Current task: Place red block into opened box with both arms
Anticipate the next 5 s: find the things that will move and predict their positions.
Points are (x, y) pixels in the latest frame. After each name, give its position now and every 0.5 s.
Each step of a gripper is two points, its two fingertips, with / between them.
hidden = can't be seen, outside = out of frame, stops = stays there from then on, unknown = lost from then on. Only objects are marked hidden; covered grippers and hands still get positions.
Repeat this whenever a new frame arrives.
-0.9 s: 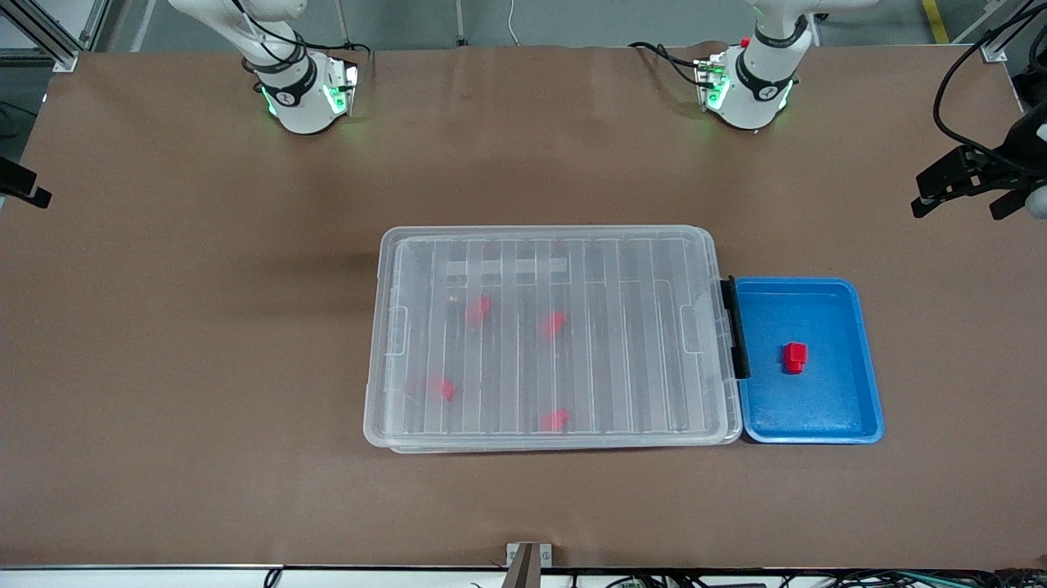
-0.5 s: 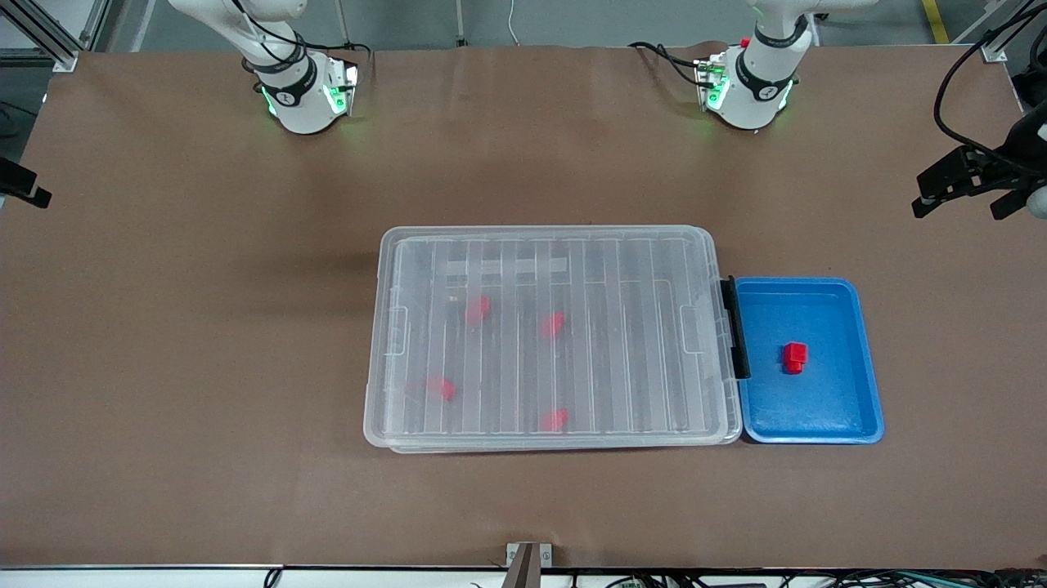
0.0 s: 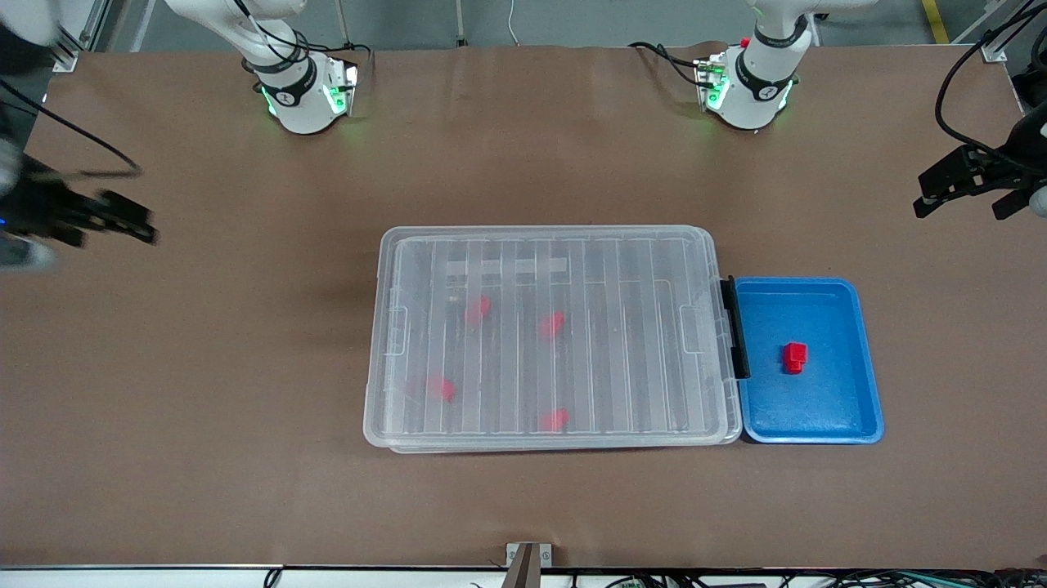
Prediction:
clear plastic lid: (550, 335) (550, 335) (549, 335) (543, 335) (525, 336) (506, 336) (461, 339) (451, 341) stops
red block: (795, 356) (795, 356) (795, 356) (795, 356) (795, 358) (795, 359) (827, 362) (796, 347) (701, 341) hidden hidden
robot's left gripper: (919, 213)/(992, 214) (884, 264)/(949, 266) (817, 347)/(869, 348) (780, 366)/(825, 367) (770, 357)/(812, 357) (785, 354)/(803, 354) (806, 358)/(823, 358) (797, 338)/(818, 340) (685, 332)/(705, 333) (642, 350)/(659, 350) (636, 350)/(652, 351)
robot's right gripper: (83, 239)/(149, 236) (306, 321)/(360, 323) (327, 347)/(379, 347) (319, 355)/(371, 356) (308, 359)/(360, 359) (293, 363)/(344, 361) (240, 372)/(292, 365) (204, 379)/(257, 368) (169, 371)/(226, 363) (22, 255)/(89, 264) (29, 234)/(94, 243)

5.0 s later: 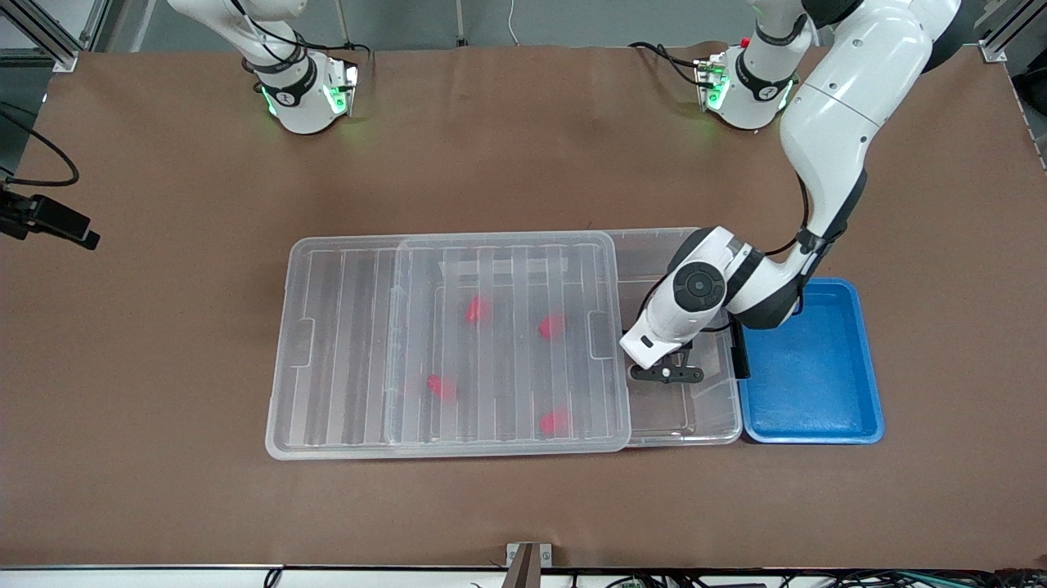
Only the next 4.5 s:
clear plastic lid: (450, 341) (450, 341) (450, 341) (450, 341) (450, 341) (450, 341) (490, 336) (524, 335) (538, 335) (538, 335)
robot's left gripper: (636, 351)/(652, 352) (626, 354)/(665, 356) (637, 346)/(686, 347) (672, 310)/(727, 314) (835, 267)/(900, 270) (912, 209)/(980, 206) (896, 231)/(963, 228) (882, 231)/(949, 229) stops
robot's right gripper: (30, 234)/(95, 243) (28, 232)/(92, 242) (18, 228)/(82, 238) (21, 242)/(85, 251) (187, 346)/(203, 344) (273, 350)/(274, 350) (321, 343)/(321, 343) (358, 336)/(359, 336) (365, 337)/(367, 336) (204, 317)/(239, 318)

